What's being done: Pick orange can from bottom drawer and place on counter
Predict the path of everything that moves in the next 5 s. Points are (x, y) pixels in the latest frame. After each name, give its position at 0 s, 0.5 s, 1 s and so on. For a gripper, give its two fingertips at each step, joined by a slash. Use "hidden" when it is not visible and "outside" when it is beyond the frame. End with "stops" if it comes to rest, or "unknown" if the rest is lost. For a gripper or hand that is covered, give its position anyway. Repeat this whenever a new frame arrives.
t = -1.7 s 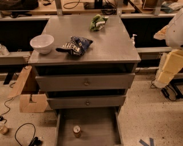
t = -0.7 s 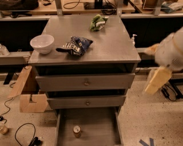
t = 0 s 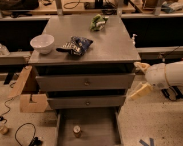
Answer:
gripper with yellow fingers: (134, 63)/(129, 99) (127, 67)/(121, 101) (119, 70)/(114, 103) (111, 76)/(107, 109) (101, 89)/(99, 122) (94, 98)/(93, 131) (91, 102)/(89, 133) (89, 106)/(86, 136) (87, 112)/(84, 140) (85, 118)/(81, 145) (83, 119)/(79, 145)

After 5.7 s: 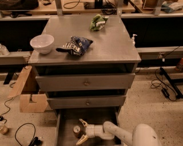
orange can: (77, 131) (77, 132) (77, 132) (85, 129) (93, 126) (102, 119) (108, 110) (114, 102) (121, 94) (130, 75) (136, 56)
gripper with yellow fingers: (79, 119)/(76, 145) (76, 123)/(74, 141) (74, 126)/(72, 137) (82, 122)/(80, 133) (90, 118)/(88, 129) (99, 112)/(96, 122) (106, 101)/(102, 111) (112, 93)/(107, 103) (120, 84)/(114, 93) (128, 65)/(122, 74) (133, 46)/(127, 55)

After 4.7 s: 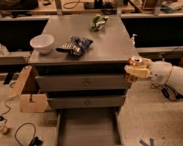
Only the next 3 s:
orange can: (134, 69) (135, 48) (131, 34) (126, 30) (125, 37) stops
gripper with yellow fingers: (131, 59)/(125, 68) (132, 39)/(126, 47) (128, 26)/(122, 33) (124, 22)/(119, 29) (123, 29)/(118, 35) stops

